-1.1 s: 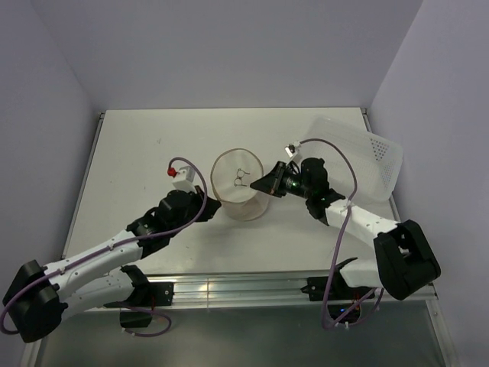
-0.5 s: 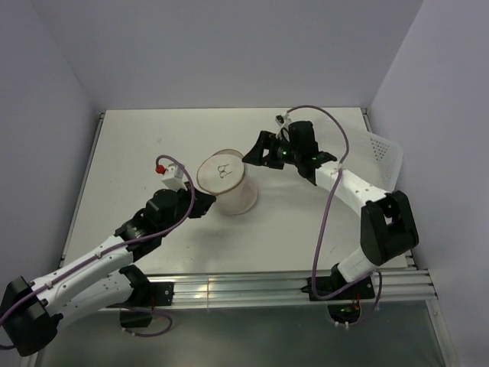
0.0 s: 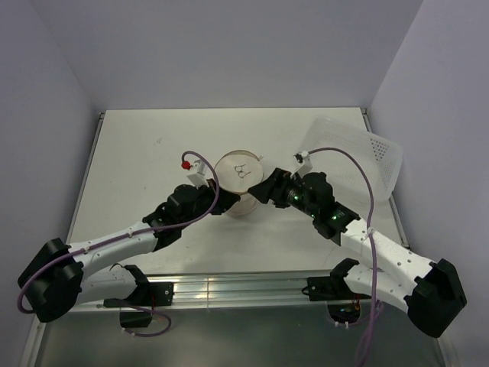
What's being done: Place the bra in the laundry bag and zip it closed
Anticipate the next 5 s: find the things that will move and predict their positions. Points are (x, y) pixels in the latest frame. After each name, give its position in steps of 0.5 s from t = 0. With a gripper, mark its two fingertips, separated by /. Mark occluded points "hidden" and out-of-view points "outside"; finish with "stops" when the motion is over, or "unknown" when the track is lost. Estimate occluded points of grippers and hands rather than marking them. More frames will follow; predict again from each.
white mesh laundry bag: (239, 183) (242, 184) (241, 185) (218, 188) (219, 193) (226, 190) (229, 186) (228, 186) (232, 190) (234, 189) (230, 183)
robot's left gripper: (239, 196)/(239, 196) (244, 196)/(244, 196) (232, 195)/(232, 195) (209, 190)/(209, 190) (232, 198)/(232, 198) (232, 198)/(232, 198) (213, 194)/(213, 194) (223, 197)/(223, 197) (240, 198)/(240, 198) (235, 195)/(235, 195) (211, 193)/(211, 193)
robot's right gripper: (250, 188)/(264, 191) (247, 187)/(252, 189) (259, 178)/(259, 178) (250, 162)/(259, 166) (239, 191)/(250, 196) (238, 187)/(238, 187) (249, 166)/(249, 166) (240, 161)/(255, 165) (244, 184)/(254, 187) (248, 178)/(248, 178) (250, 167)/(250, 168)

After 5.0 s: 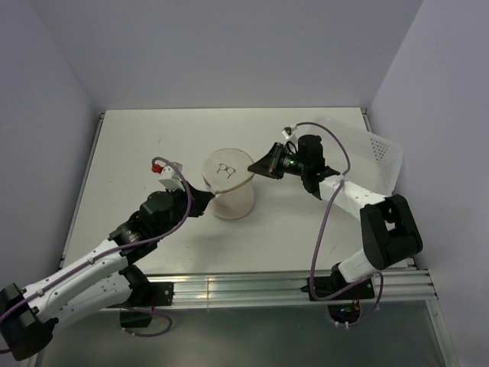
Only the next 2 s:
white mesh laundry bag: (229, 183) (238, 174) stops
robot's left gripper: (210, 193)/(210, 193) (207, 194)/(207, 194) (193, 178)/(210, 178) (168, 173)/(192, 173) (158, 177)/(183, 176)
robot's right gripper: (250, 167)/(250, 168) (255, 163)/(256, 163) (266, 144)/(282, 149) (295, 157)/(315, 161) (307, 168)/(328, 175)

